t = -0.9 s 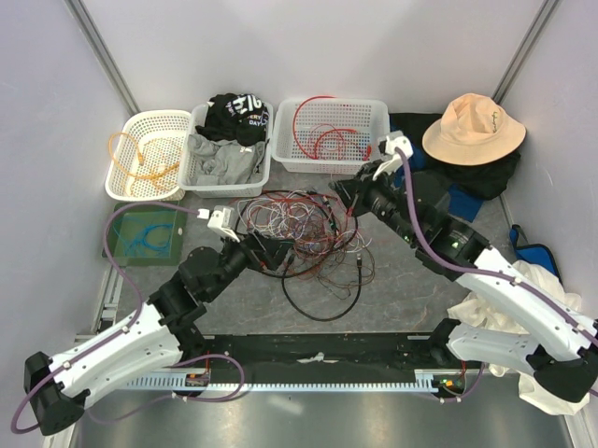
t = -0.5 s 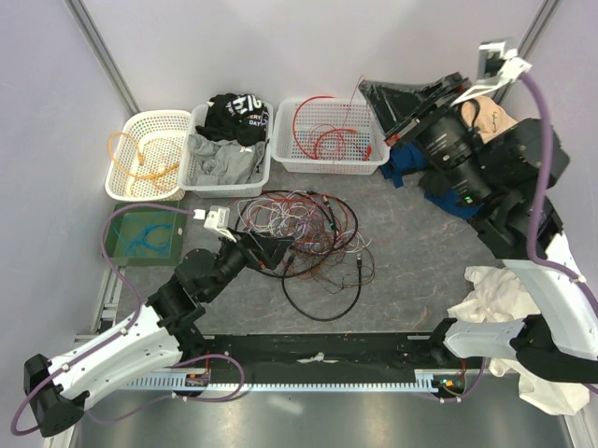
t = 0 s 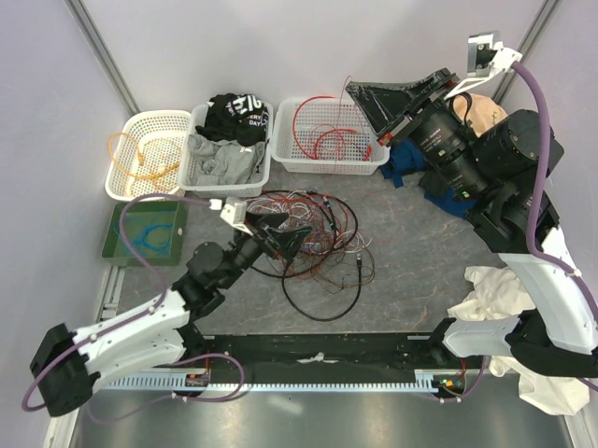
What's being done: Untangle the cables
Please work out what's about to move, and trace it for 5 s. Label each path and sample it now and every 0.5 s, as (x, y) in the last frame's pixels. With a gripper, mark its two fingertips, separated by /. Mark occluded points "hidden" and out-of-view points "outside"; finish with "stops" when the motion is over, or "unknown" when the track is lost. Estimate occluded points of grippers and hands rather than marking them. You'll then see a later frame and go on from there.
thin red wire: (335, 161) (338, 164) (329, 175) (303, 186) (277, 190) (277, 189) (277, 189) (302, 180) (312, 175) (309, 166) (332, 154)
robot's left gripper: (288, 213)/(310, 225) (314, 192)/(340, 212) (320, 180)/(320, 180) (293, 115)/(293, 115) (306, 130)/(306, 130) (306, 133)/(306, 133) (295, 137)/(295, 137) (248, 175)/(283, 181) (241, 194)/(276, 195) (237, 175)/(266, 183) (220, 132)/(248, 144)
robot's right gripper: (353, 82)/(353, 82) (350, 98)/(350, 98) (383, 123)/(383, 123) (346, 204)/(370, 195) (305, 198)/(327, 182) (265, 198)/(283, 182) (266, 187)/(266, 187) (320, 126)/(320, 126) (331, 104)/(331, 104) (331, 127)/(331, 127) (338, 109)/(338, 109)

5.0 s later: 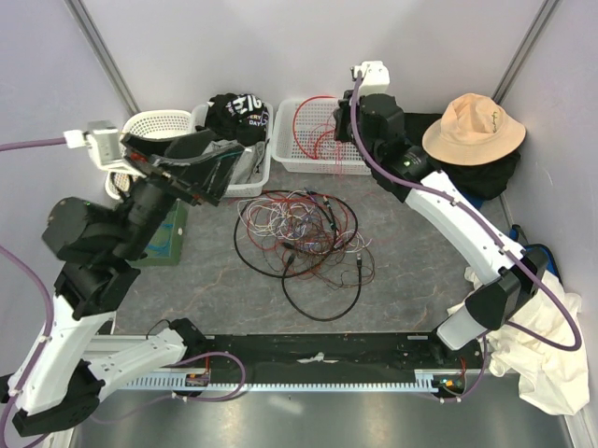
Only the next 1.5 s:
thin red wire: (334, 153) (332, 127) (331, 119) (330, 140)
robot's left gripper: (217, 130)/(244, 142) (233, 177)/(257, 187) (220, 240)/(238, 246) (223, 244)/(247, 243)
robot's right gripper: (337, 112)/(337, 112) (337, 78)/(337, 78) (339, 71)/(339, 71) (313, 102)/(342, 103)

